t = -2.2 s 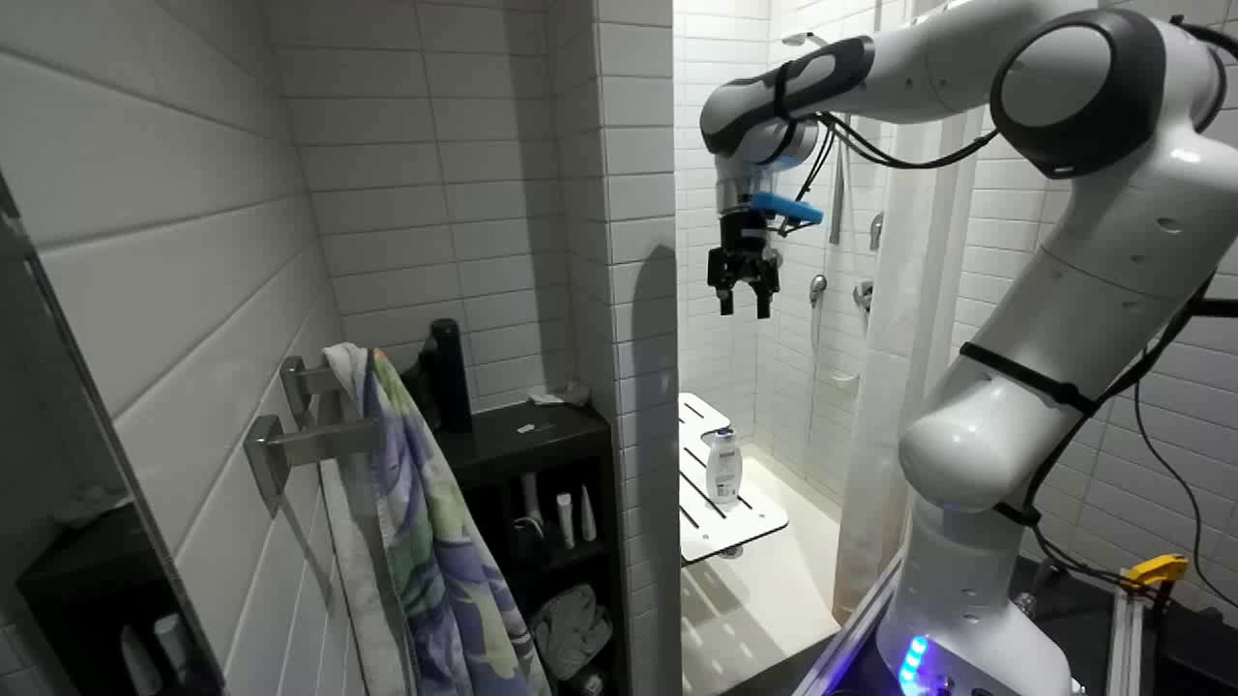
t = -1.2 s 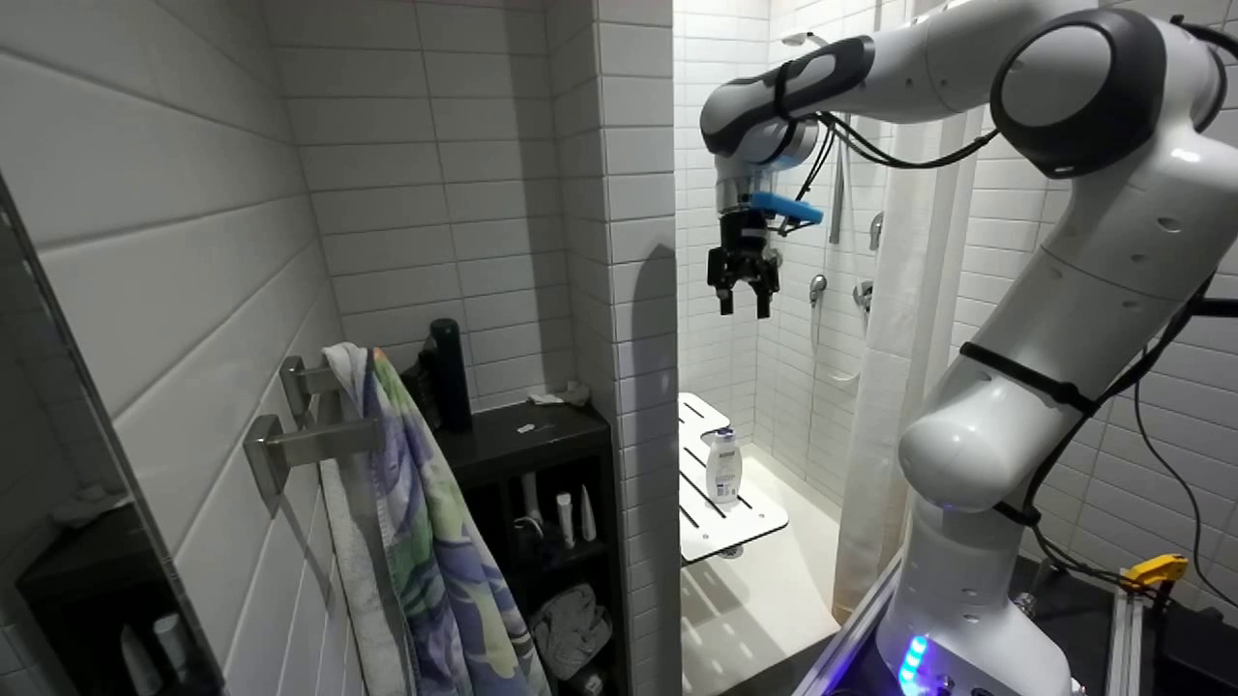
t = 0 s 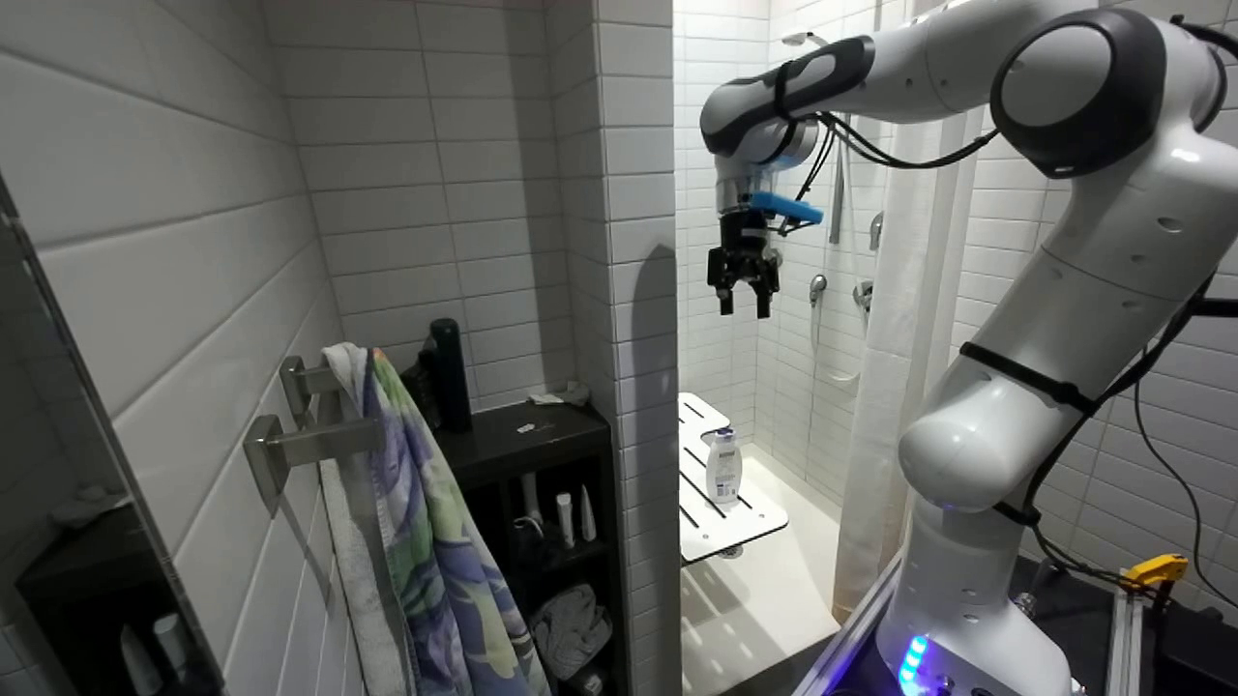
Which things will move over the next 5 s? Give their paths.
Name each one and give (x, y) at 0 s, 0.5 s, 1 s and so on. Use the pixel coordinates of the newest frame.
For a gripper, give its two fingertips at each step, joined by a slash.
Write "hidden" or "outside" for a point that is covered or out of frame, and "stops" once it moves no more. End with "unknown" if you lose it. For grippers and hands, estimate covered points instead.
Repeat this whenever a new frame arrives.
black two-finger gripper: (727, 315)/(764, 317) (725, 337)/(759, 337) (722, 377)/(749, 371) (707, 446)/(725, 431) (667, 485)/(675, 476) (633, 500)/(630, 485) (584, 488)/(578, 469) (535, 474)/(526, 452) (486, 460)/(474, 435) stops

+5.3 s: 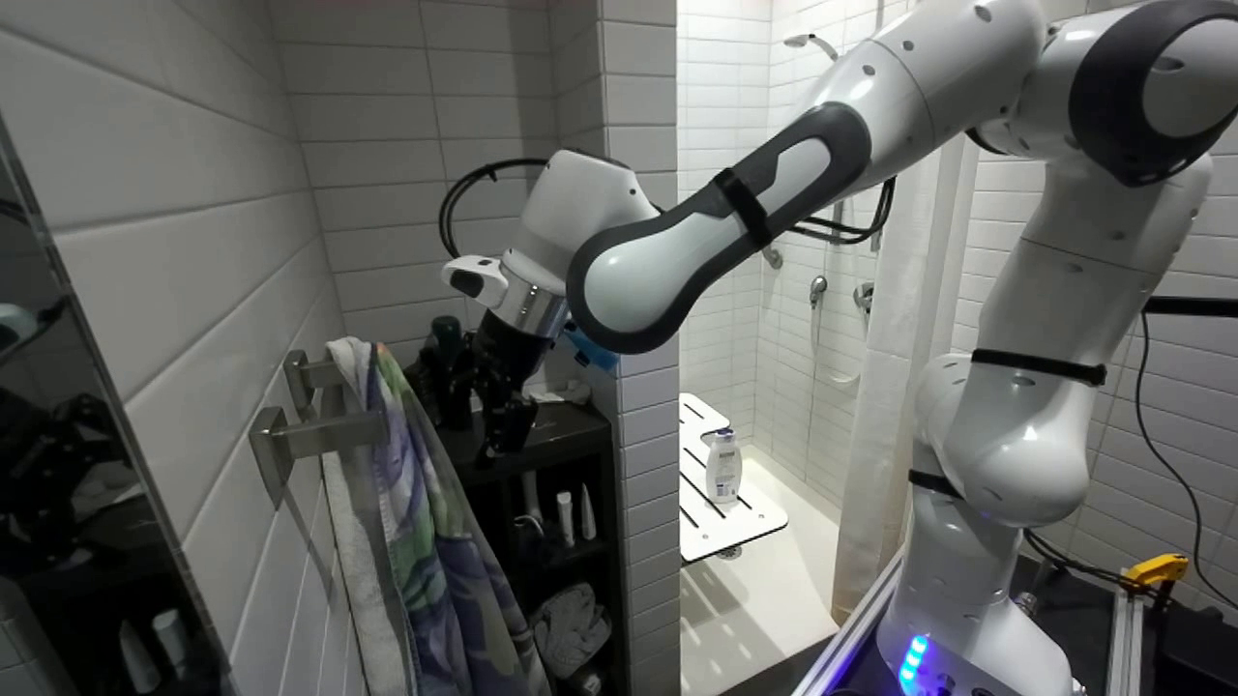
purple and green patterned towel: (433, 549) (433, 549) (433, 549) (432, 549) (426, 549) (421, 549) (419, 549) (426, 547) (439, 542) (464, 535) (494, 524)
black two-finger gripper: (487, 458)/(476, 433) (487, 458)/(476, 433) (487, 458)/(476, 433) (477, 457)/(466, 432) (445, 453)/(435, 430) (414, 449)/(405, 427) (395, 446)/(389, 429) (398, 443)/(396, 432) (411, 425)/(408, 416) (432, 387)/(428, 378) (445, 343)/(441, 335)

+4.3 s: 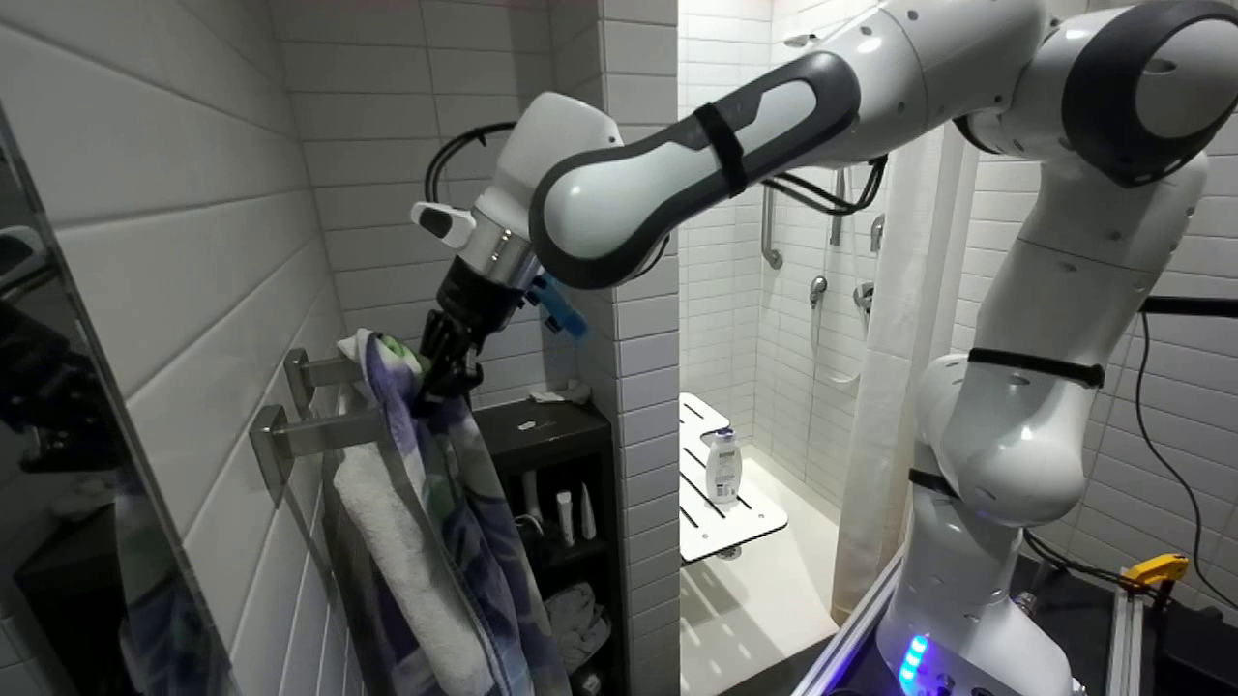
purple and green patterned towel: (447, 539) (483, 529) (507, 518) (457, 535) (424, 548) stops
black two-finger gripper: (422, 410)/(418, 400) (443, 361)/(439, 353) (447, 323)/(443, 315) (452, 294)/(446, 286) (463, 311)/(455, 300) (457, 392)/(442, 369) (434, 428)/(408, 392) (424, 454)/(390, 404) (403, 460)/(381, 416) (387, 443)/(380, 419) (392, 412)/(384, 395)

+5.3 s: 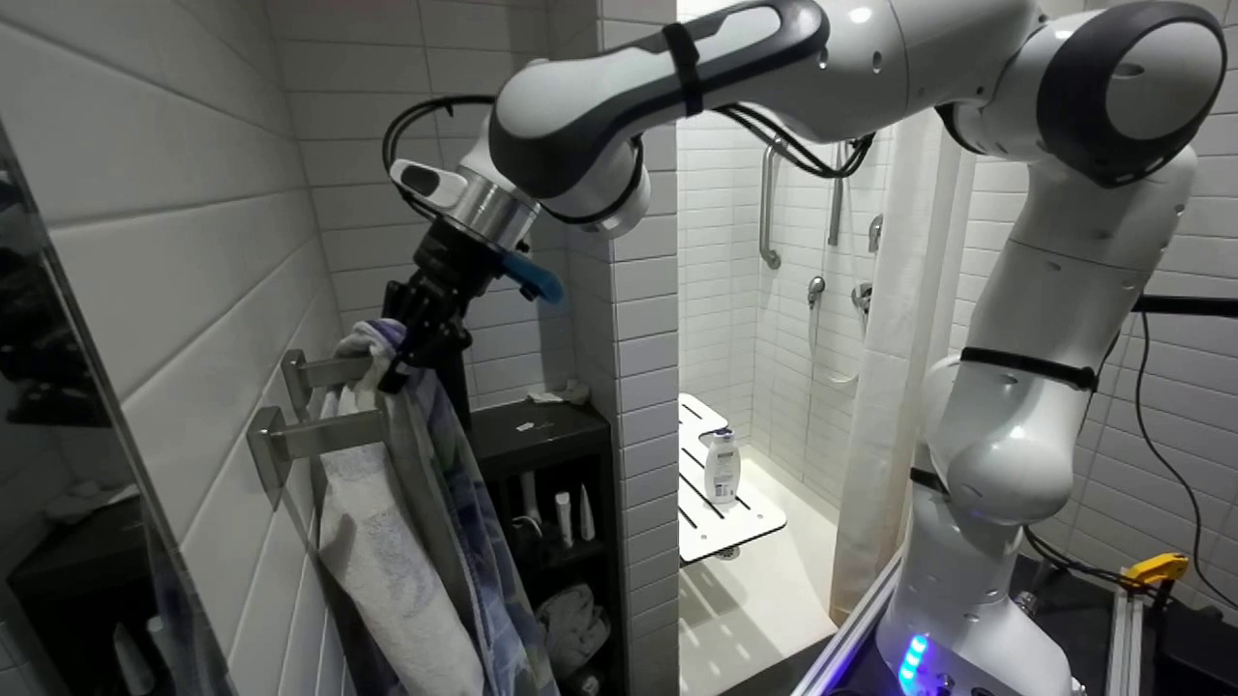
purple and green patterned towel: (427, 536) (440, 516) (455, 495) (494, 455) (509, 457) (522, 463) (527, 472) (531, 482) (531, 496) (530, 513) (523, 514)
black two-finger gripper: (389, 389)/(381, 371) (403, 345)/(396, 328) (422, 304)/(414, 286) (467, 226)/(459, 212) (481, 230)/(474, 217) (493, 240)/(487, 228) (497, 253)/(491, 242) (498, 268)/(493, 258) (496, 292)/(490, 282) (491, 321)/(485, 311) (488, 326)/(482, 317)

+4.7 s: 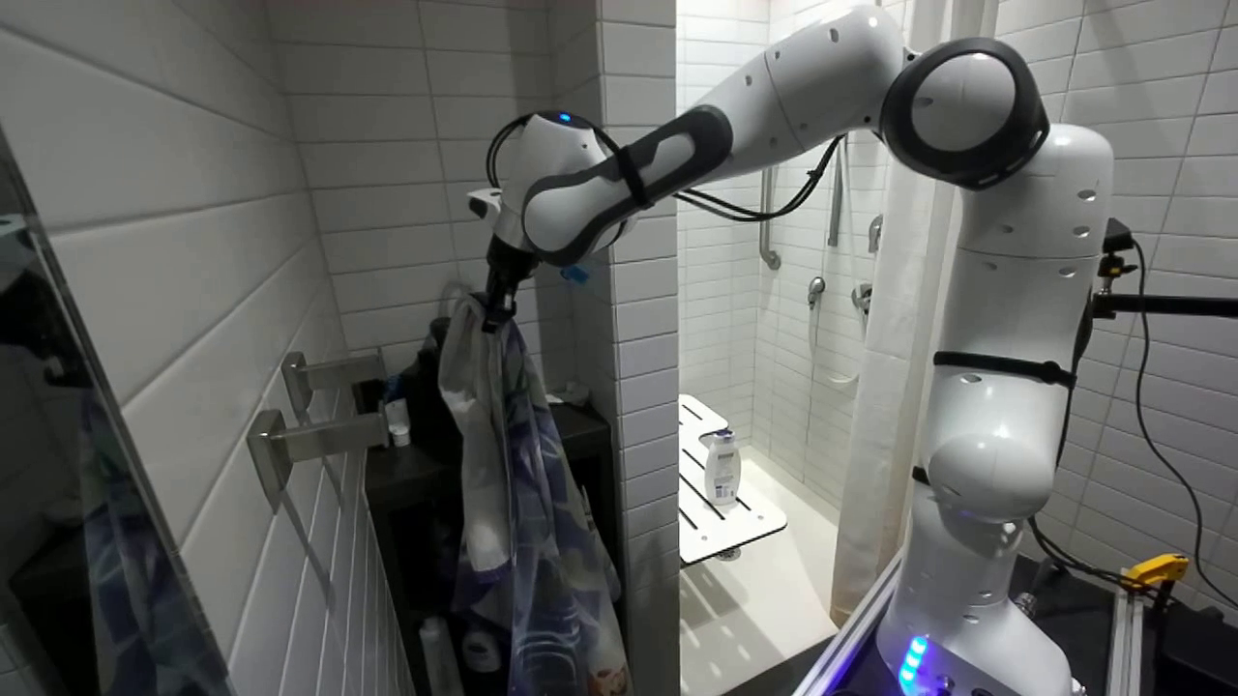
purple and green patterned towel: (530, 518) (521, 513) (526, 516) (532, 520) (539, 529) (544, 539) (547, 545) (550, 551) (553, 559) stops
black two-finger gripper: (489, 331)/(484, 321) (488, 325)/(482, 315) (493, 328)/(487, 318) (501, 331)/(495, 321) (519, 336)/(513, 327) (528, 357)/(522, 349) (535, 372)/(529, 365) (543, 387)/(537, 381) (547, 404)/(542, 398) (547, 412)/(541, 406) (540, 420)/(534, 414)

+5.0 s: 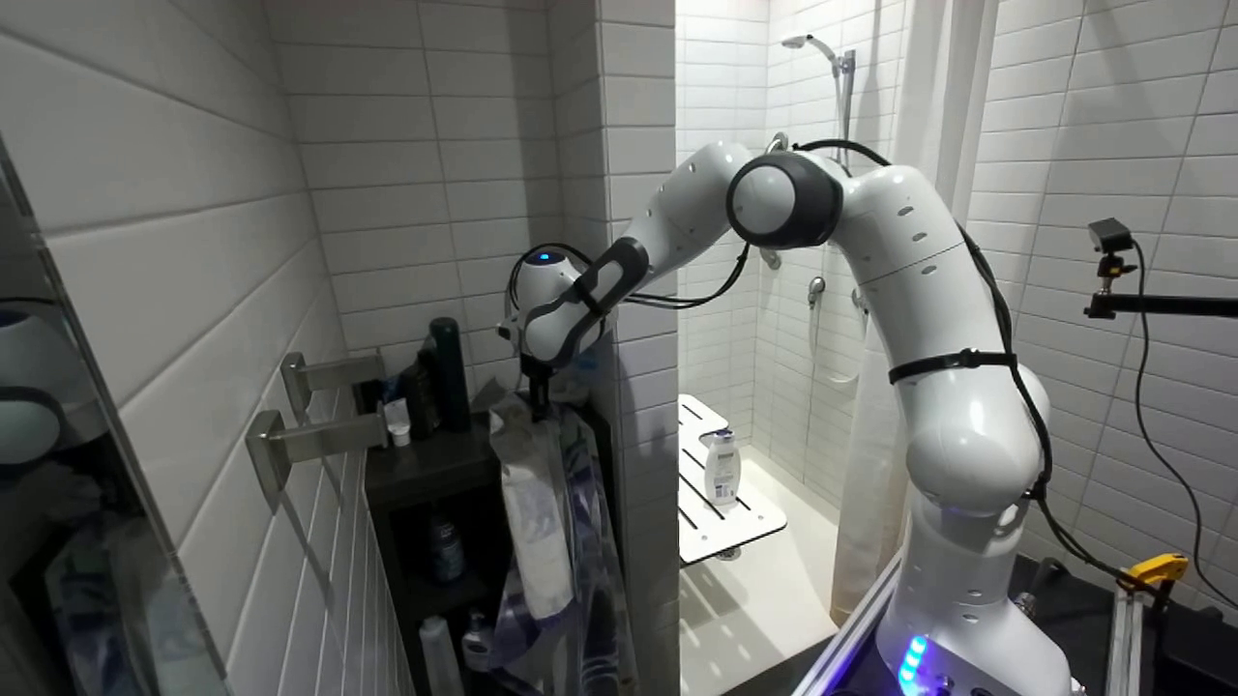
purple and green patterned towel: (551, 566) (537, 572) (525, 573) (541, 549) (564, 544) (558, 554) (545, 561) (551, 548) stops
black two-finger gripper: (540, 420)/(534, 414) (511, 429)/(505, 423) (492, 432)/(486, 426) (531, 396)/(525, 390) (549, 389)/(543, 384) (536, 411)/(530, 405) (519, 418)/(513, 412) (533, 398)/(527, 392) (546, 396)/(540, 390) (553, 407)/(547, 401) (551, 410)/(545, 404)

